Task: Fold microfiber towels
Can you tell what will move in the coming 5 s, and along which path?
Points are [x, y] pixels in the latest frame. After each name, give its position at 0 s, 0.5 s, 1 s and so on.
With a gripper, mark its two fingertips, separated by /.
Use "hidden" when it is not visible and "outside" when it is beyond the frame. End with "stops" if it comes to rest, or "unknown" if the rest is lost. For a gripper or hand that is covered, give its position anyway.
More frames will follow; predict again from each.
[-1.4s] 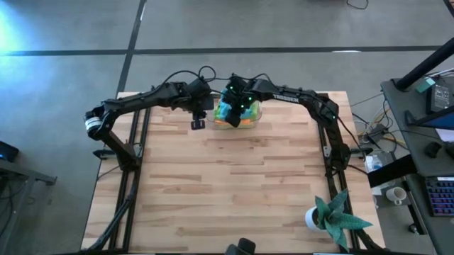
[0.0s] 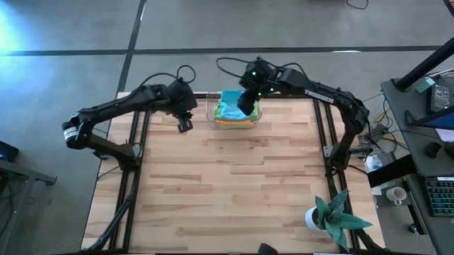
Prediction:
robot's left gripper: [191, 110]/[193, 114] [183, 121]/[184, 126] [181, 133]/[182, 138] [180, 129]/[180, 134] [184, 133]/[184, 137] stops
robot's right gripper: [238, 102]/[240, 99] [231, 103]/[232, 99] [215, 111]/[217, 108] [213, 117]/[215, 114] [240, 102]/[241, 97] [270, 106]/[271, 101] [274, 118]/[275, 114] [280, 130]/[281, 126] [281, 134]/[282, 131] [284, 137]/[285, 134] [290, 137]/[291, 133]

